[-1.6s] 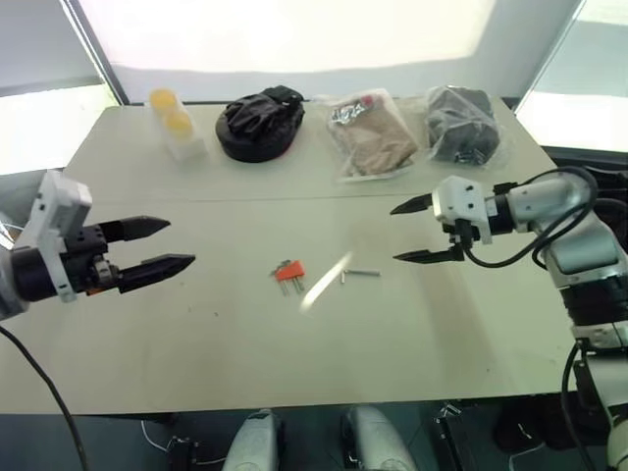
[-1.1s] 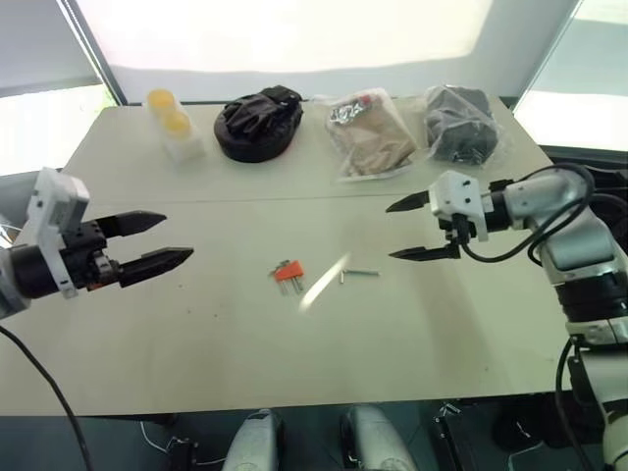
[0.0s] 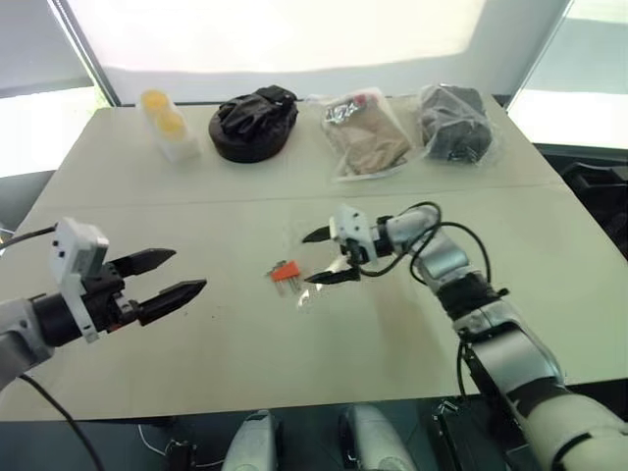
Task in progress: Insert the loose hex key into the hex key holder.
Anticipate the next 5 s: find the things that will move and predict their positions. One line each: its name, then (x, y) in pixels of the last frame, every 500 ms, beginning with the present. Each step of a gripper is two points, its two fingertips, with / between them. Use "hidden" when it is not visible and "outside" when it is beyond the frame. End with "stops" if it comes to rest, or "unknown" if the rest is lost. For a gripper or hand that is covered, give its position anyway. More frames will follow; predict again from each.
orange hex key holder: (286, 274) (285, 274) (284, 274) (279, 275) (274, 276) (271, 278) (270, 272) (276, 243) (279, 210) (276, 214) (275, 214)
left gripper: (177, 252)/(207, 282) (172, 257)/(205, 287) (168, 262)/(203, 291) (168, 259)/(203, 289) (169, 257)/(204, 288) (172, 272)/(206, 300) (169, 269)/(206, 294) (180, 238)/(213, 263) (213, 200)/(237, 225) (239, 190)/(261, 215) (257, 195)/(275, 220)
right gripper: (301, 241)/(304, 280) (299, 242)/(301, 279) (298, 243)/(298, 278) (294, 247)/(294, 281) (286, 251)/(284, 286) (281, 259)/(281, 287) (279, 262)/(282, 278) (286, 231)/(288, 249) (291, 196)/(294, 217) (288, 198)/(292, 221) (286, 198)/(290, 222)

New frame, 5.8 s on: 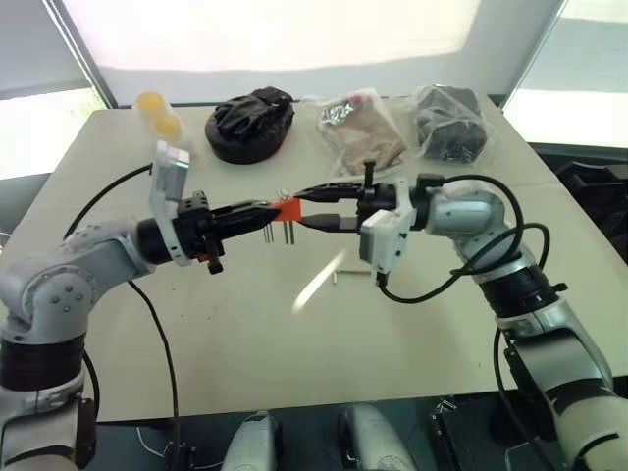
orange hex key holder: (283, 212) (280, 214) (251, 220) (240, 225) (234, 230) (250, 223) (269, 214) (285, 201) stops
silver hex key: (351, 273) (351, 273) (353, 273) (353, 273) (352, 273) (338, 209) (321, 130) (294, 141) (293, 155) (298, 155) (301, 152)
left gripper: (272, 203)/(281, 211) (269, 205)/(278, 213) (239, 214)/(249, 221) (228, 220)/(238, 227) (223, 226)/(234, 233) (238, 218)/(248, 224) (258, 208)/(267, 215) (274, 194)/(283, 201) (279, 195)/(288, 202) stops
right gripper: (293, 195)/(297, 220) (288, 183)/(293, 235) (328, 205)/(325, 248) (340, 229)/(334, 261) (342, 251)/(337, 275) (331, 193)/(328, 203) (319, 111)/(317, 117) (294, 118)/(291, 124) (292, 133)/(289, 139) (297, 132)/(294, 137) (301, 128)/(298, 133)

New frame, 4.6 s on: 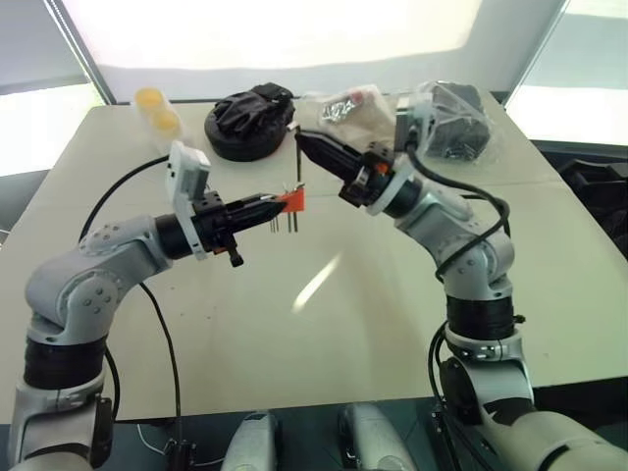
orange hex key holder: (289, 203) (289, 201) (286, 197) (291, 200) (296, 201) (297, 201) (298, 198) (295, 195) (293, 191) (293, 184) (323, 221)
silver hex key: (298, 154) (301, 151) (301, 152) (295, 157) (293, 157) (295, 153) (295, 153) (295, 151) (296, 148) (304, 189) (333, 225)
left gripper: (278, 196)/(287, 204) (278, 194)/(287, 202) (275, 190)/(285, 198) (279, 192)/(289, 200) (283, 193)/(293, 201) (285, 194)/(295, 201) (285, 190)/(295, 197) (282, 187)/(293, 194) (280, 184)/(291, 191) (280, 177)/(290, 185) (310, 215)/(319, 221)
right gripper: (298, 131)/(295, 136) (301, 128)/(298, 132) (301, 131)/(298, 136) (290, 136)/(287, 141) (285, 135)/(282, 140) (287, 132)/(284, 136) (287, 131)/(284, 136) (289, 130)/(286, 135) (291, 130)/(288, 135) (326, 153)/(301, 177) (375, 179)/(353, 203)

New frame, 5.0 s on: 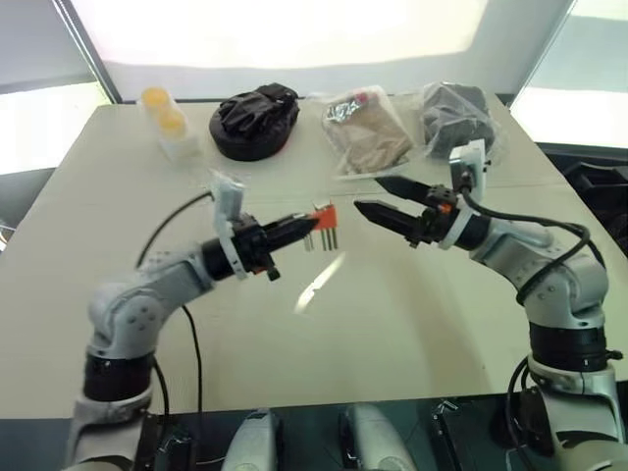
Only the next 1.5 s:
orange hex key holder: (323, 221) (332, 260) (331, 277) (331, 277)
silver hex key: (333, 225) (341, 264) (339, 280) (341, 280)
left gripper: (310, 215)/(319, 221) (322, 254)/(329, 258) (310, 262)/(321, 268) (253, 235)/(278, 249)
right gripper: (375, 179)/(353, 203) (375, 189)/(353, 212) (374, 193)/(350, 218) (373, 194)/(349, 220)

